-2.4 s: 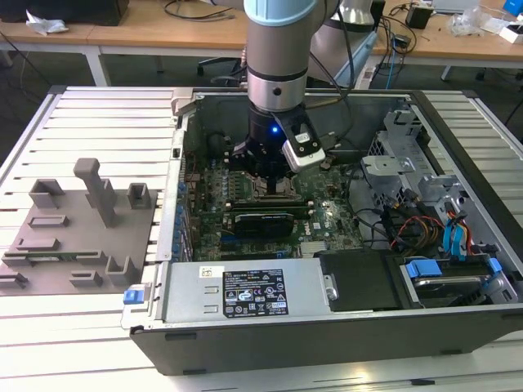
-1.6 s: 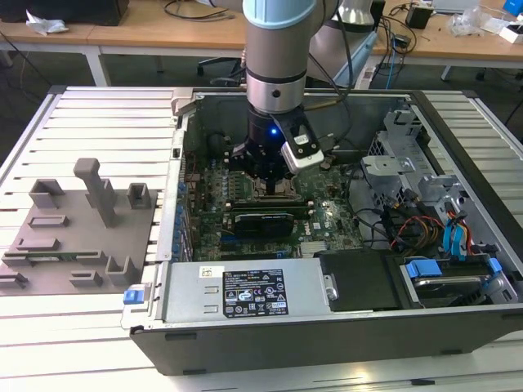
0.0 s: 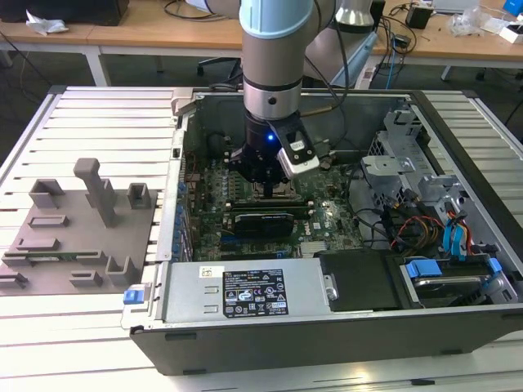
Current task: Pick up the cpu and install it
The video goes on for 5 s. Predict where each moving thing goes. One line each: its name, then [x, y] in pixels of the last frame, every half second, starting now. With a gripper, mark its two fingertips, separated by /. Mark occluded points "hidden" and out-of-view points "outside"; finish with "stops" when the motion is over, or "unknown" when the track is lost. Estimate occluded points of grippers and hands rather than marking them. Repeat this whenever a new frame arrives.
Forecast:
gripper: [268, 197]/[268, 197] [264, 197]/[264, 197] [264, 198]/[263, 198] [263, 198]/[263, 198] [262, 199]/[262, 199] [260, 199]/[260, 199] [257, 200]/[257, 200] stops

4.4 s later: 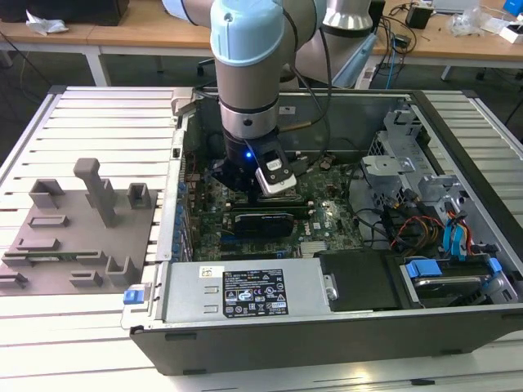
gripper: [253, 202]/[253, 202] [253, 201]/[253, 201] [253, 200]/[253, 200] [253, 199]/[253, 199] [252, 196]/[252, 196] [251, 195]/[251, 195] [251, 191]/[251, 191] [252, 183]/[252, 183] [253, 180]/[253, 180] [260, 180]/[260, 180] [265, 180]/[264, 180]

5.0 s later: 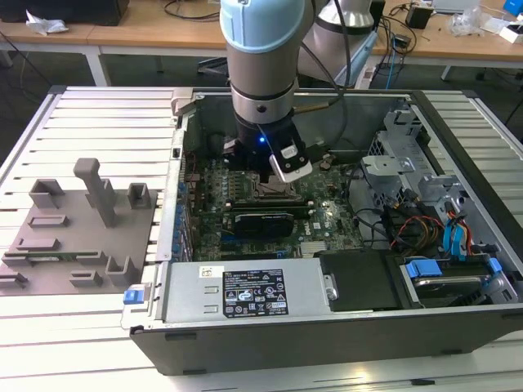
gripper: [265, 180]/[264, 180] [266, 184]/[265, 184] [266, 186]/[266, 186] [264, 188]/[264, 188] [260, 192]/[260, 192] [257, 196]/[257, 196] stops

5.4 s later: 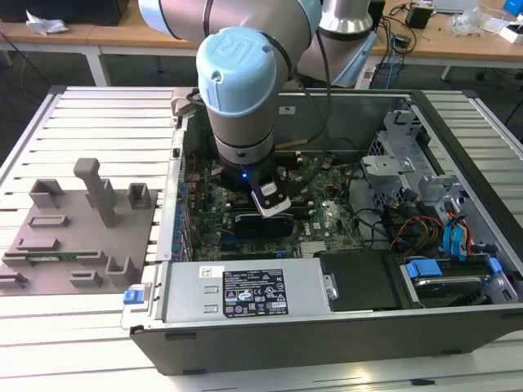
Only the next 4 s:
gripper: [252, 198]/[252, 198] [252, 193]/[252, 193] [253, 184]/[253, 184] [256, 185]/[256, 185] [267, 183]/[266, 183] [273, 177]/[272, 177] [279, 176]/[279, 176] stops

